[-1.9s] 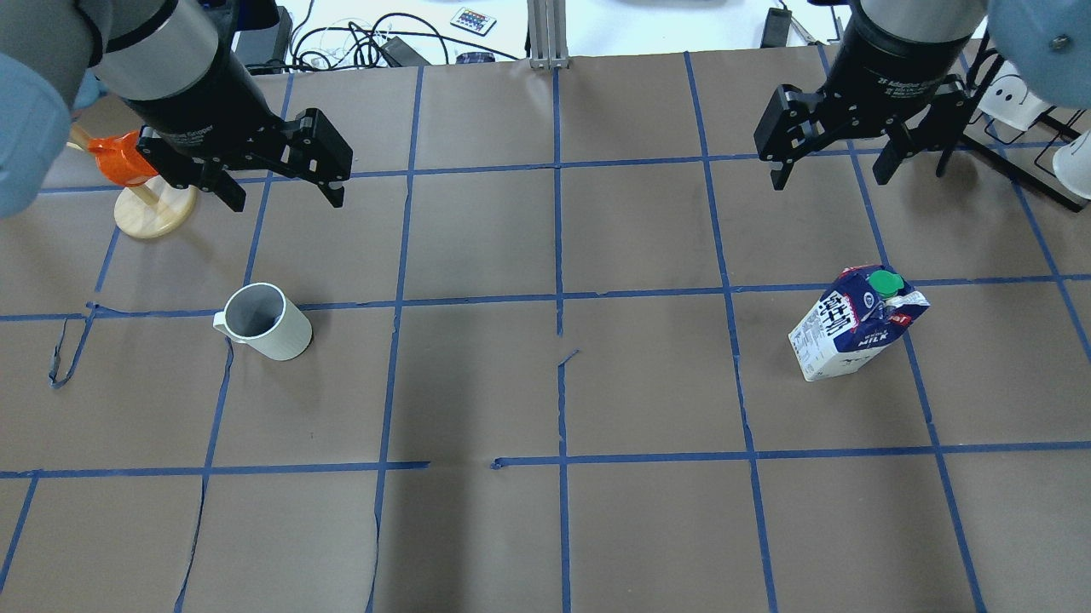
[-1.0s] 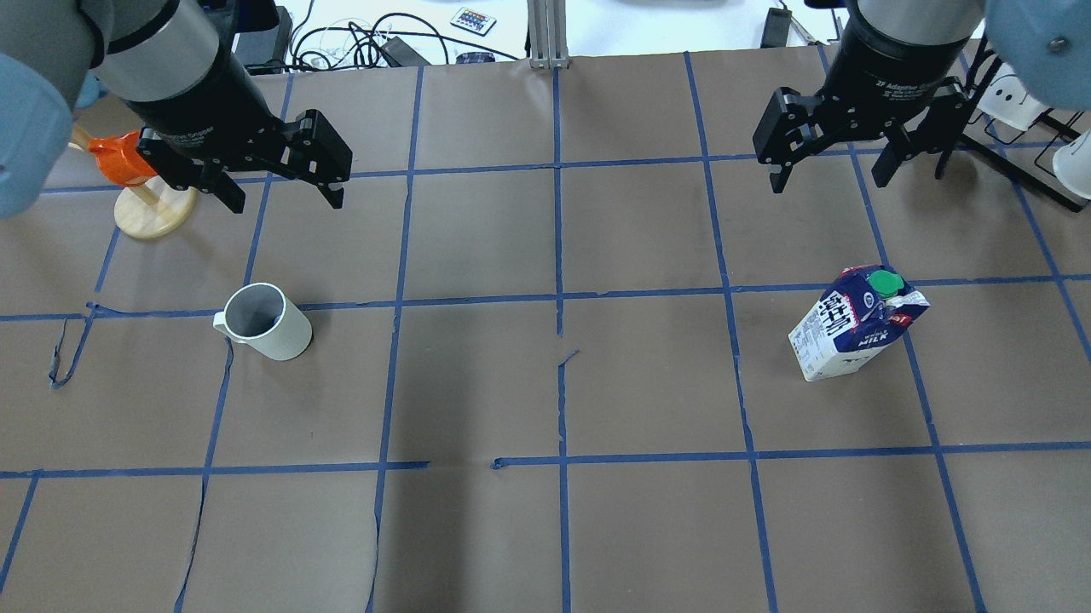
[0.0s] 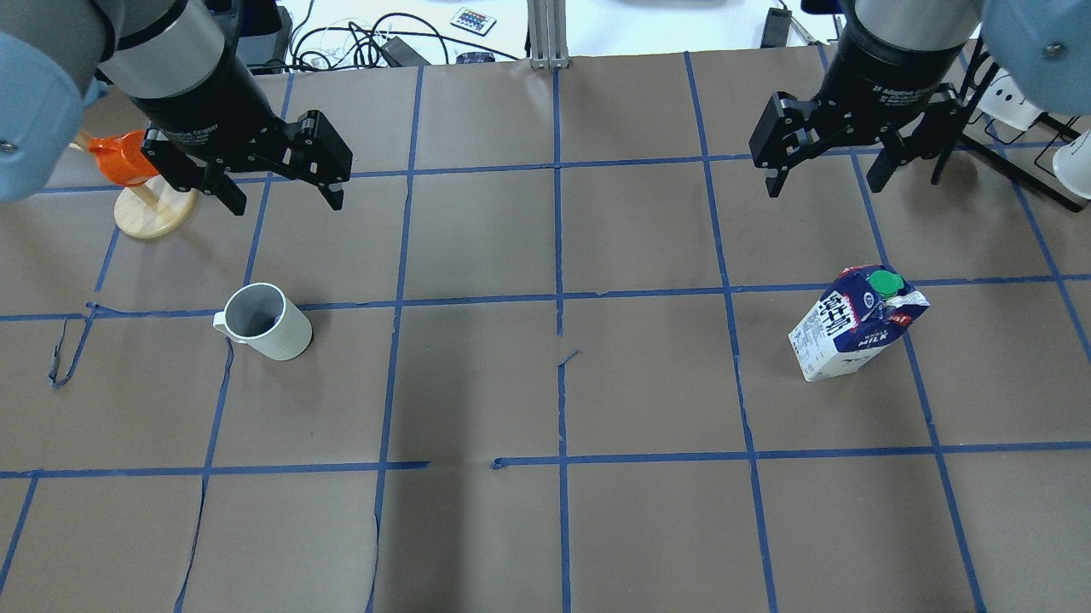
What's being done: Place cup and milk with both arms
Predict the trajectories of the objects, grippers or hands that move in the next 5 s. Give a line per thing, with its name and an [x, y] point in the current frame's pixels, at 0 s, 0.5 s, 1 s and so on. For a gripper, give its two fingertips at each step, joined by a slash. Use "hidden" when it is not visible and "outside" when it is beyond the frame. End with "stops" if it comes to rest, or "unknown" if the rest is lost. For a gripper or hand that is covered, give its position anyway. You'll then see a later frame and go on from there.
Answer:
white mug: [266, 322] [266, 322] [266, 322] [266, 322] [266, 322] [319, 308] [372, 295] [474, 329] [541, 372] [556, 394] [557, 398]
robot's left gripper: [248, 209]/[336, 202] [253, 230]/[324, 232] [225, 283]/[278, 292] [247, 298]/[294, 307] [262, 308]/[299, 313] [293, 309]/[295, 309] [371, 280]/[374, 280] [514, 306]/[517, 305] [583, 360]/[587, 359] [586, 383]/[589, 382] [569, 385]/[605, 380]
robot's right gripper: [774, 190]/[868, 186] [776, 192]/[869, 187] [817, 189]/[908, 184] [851, 220]/[934, 206] [864, 257]/[943, 237] [861, 293]/[936, 274] [865, 297]/[937, 277] [866, 295]/[931, 274] [862, 296]/[925, 275] [862, 294]/[913, 278] [871, 289]/[900, 280]

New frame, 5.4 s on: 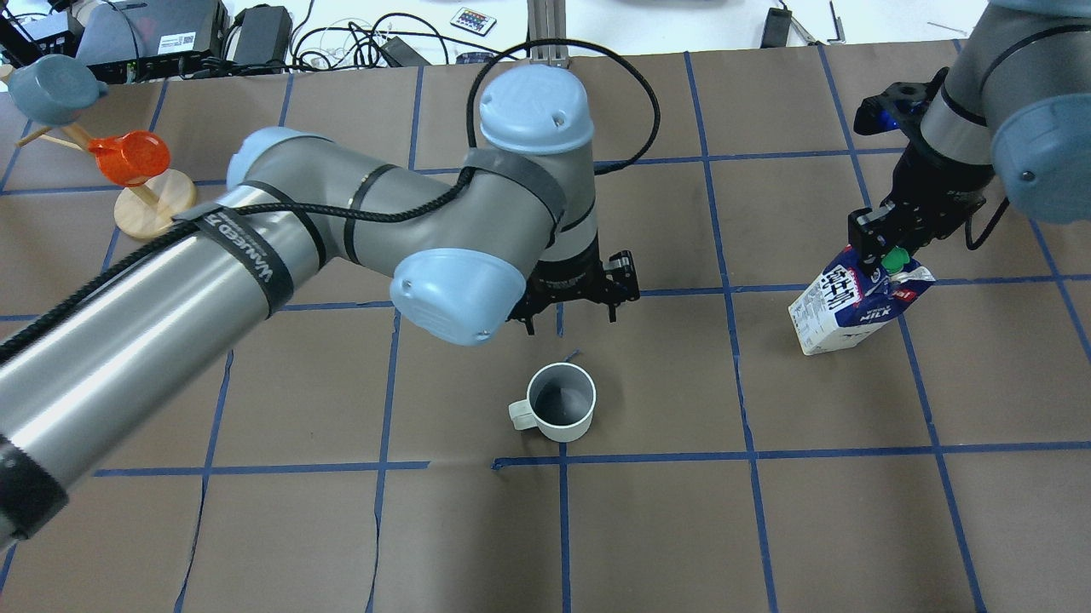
blue and white milk carton with green cap: [857, 301] [765, 301] [682, 337] [650, 371] [641, 373] [634, 371] stops
robot's left gripper: [533, 327]/[606, 315] [426, 255]/[507, 245] [303, 216]/[391, 204] [280, 211]/[370, 200] [264, 205]/[353, 205] [261, 204]/[351, 206] [263, 204]/[353, 205] [277, 203]/[366, 198] stops
robot's right gripper: [864, 269]/[893, 261] [768, 262]/[800, 260] [677, 303]/[709, 302] [641, 343]/[673, 341] [632, 345]/[663, 343] [625, 342]/[656, 340] [621, 344]/[653, 343] [618, 342]/[658, 341] [612, 296]/[691, 295] [687, 205]/[777, 210] [763, 176]/[859, 182]

